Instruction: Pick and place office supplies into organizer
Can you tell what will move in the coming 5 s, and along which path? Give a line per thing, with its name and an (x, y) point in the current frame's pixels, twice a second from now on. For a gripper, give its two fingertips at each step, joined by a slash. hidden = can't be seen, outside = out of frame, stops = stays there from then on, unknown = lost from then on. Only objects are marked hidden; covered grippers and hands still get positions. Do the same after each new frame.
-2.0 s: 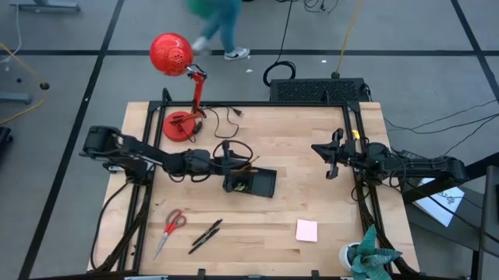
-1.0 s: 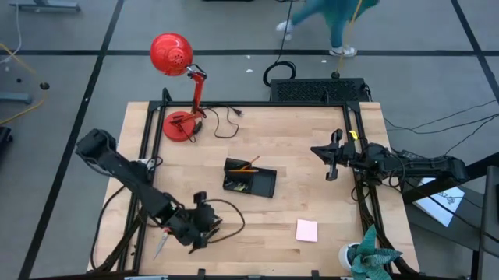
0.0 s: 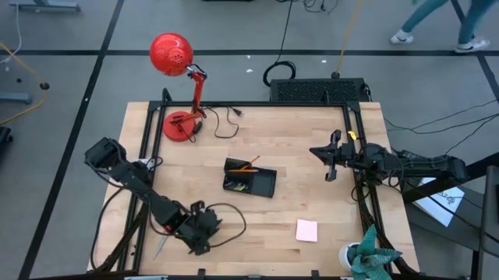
black pen A: (207, 232) (207, 232) (207, 232) (207, 232) (207, 232) (207, 232) hidden hidden hidden hidden (245, 187)
robot's left gripper: (215, 229)/(215, 230) (218, 219)/(218, 222) (219, 212)/(222, 222) (222, 212)/(224, 222) (221, 211)/(224, 221) (215, 217)/(218, 226) (211, 218)/(213, 228) (212, 216)/(214, 226) (215, 219)/(216, 222) (231, 220)/(231, 223) (248, 213)/(248, 216)

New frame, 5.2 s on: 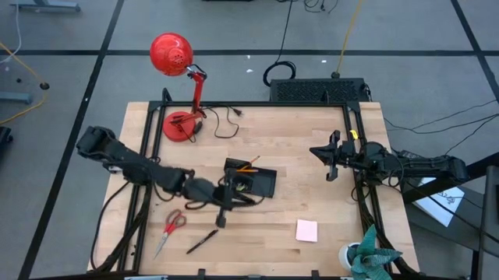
black pen A: (245, 187) (247, 181) (247, 174) (243, 168) (245, 166) (245, 164) (244, 163) (243, 163) (242, 163) (242, 163) (243, 168)
robot's left gripper: (251, 201)/(251, 203) (256, 183)/(256, 185) (254, 176)/(253, 177) (249, 166)/(249, 168) (254, 164)/(253, 165) (254, 162)/(254, 163) (254, 159)/(253, 167) (242, 144)/(242, 149) (233, 145)/(233, 145) (232, 151)/(232, 151) (233, 165)/(233, 165)

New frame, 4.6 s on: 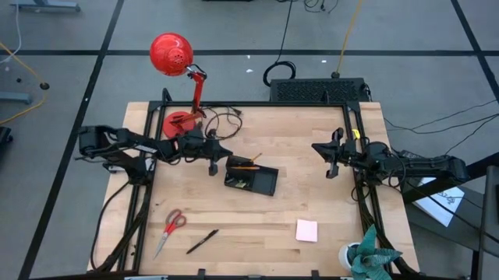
robot's left gripper: (233, 154)/(233, 154) (233, 166)/(233, 166) (230, 154)/(230, 154) (208, 187)/(208, 187) (203, 242)/(203, 243) (209, 241)/(209, 244) (210, 225)/(213, 235) (208, 225)/(212, 234) (215, 230)/(217, 241) (210, 226)/(212, 237) (211, 224)/(212, 230)

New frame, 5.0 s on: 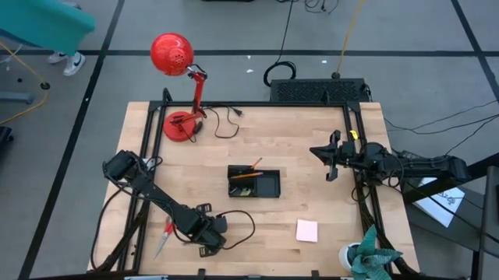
black pen B: hidden hidden hidden (246, 170) (258, 187) (279, 215) (287, 226) stops
red-handled scissors: (170, 229) (170, 229) (170, 229) (170, 229) (170, 229) (170, 229) (170, 229) (170, 229) (171, 230) (175, 233) (179, 236)
robot's left gripper: (211, 224)/(212, 230) (222, 227)/(221, 229) (253, 220)/(252, 221) (252, 180)/(251, 181) (246, 173)/(246, 173) (239, 197)/(239, 197) (200, 206)/(200, 206) (181, 213)/(181, 214) (183, 210)/(183, 220) (182, 212)/(181, 220) (193, 222)/(193, 223)

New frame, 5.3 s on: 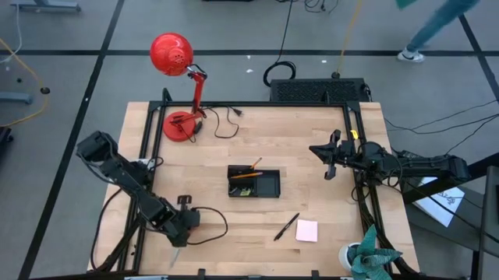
red-handled scissors: (182, 237) (208, 216) (229, 183) (240, 153) (251, 159) (248, 163) (247, 165) (249, 166) (280, 178) (326, 194) (338, 195)
robot's left gripper: (195, 221)/(195, 222) (221, 206)/(221, 206) (241, 170)/(241, 171) (252, 139)/(252, 139) (265, 152)/(265, 153) (258, 156)/(258, 156) (257, 159)/(257, 160) (256, 156)/(255, 160) (233, 153)/(237, 161) (232, 181)/(232, 183) (207, 195)/(207, 195)

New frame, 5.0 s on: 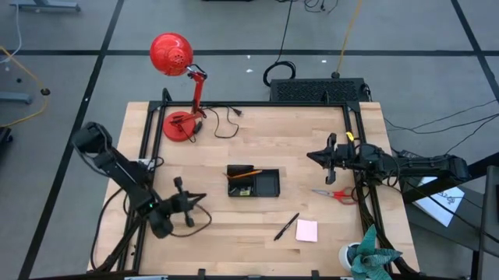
robot's left gripper: (207, 195)/(207, 195) (207, 204)/(207, 204) (205, 210)/(205, 210) (205, 210)/(205, 210) (205, 210)/(205, 210) (205, 210)/(205, 210) (205, 210)/(205, 210) (208, 213)/(208, 213) stops
robot's right gripper: (308, 153)/(308, 153) (308, 152)/(308, 152) (308, 152)/(308, 152) (308, 152)/(308, 152) (307, 152)/(307, 152) (307, 154)/(307, 154) (306, 154)/(307, 151) (331, 180)/(331, 172) (343, 197)/(343, 190) (345, 200)/(346, 194) (350, 197)/(351, 194)

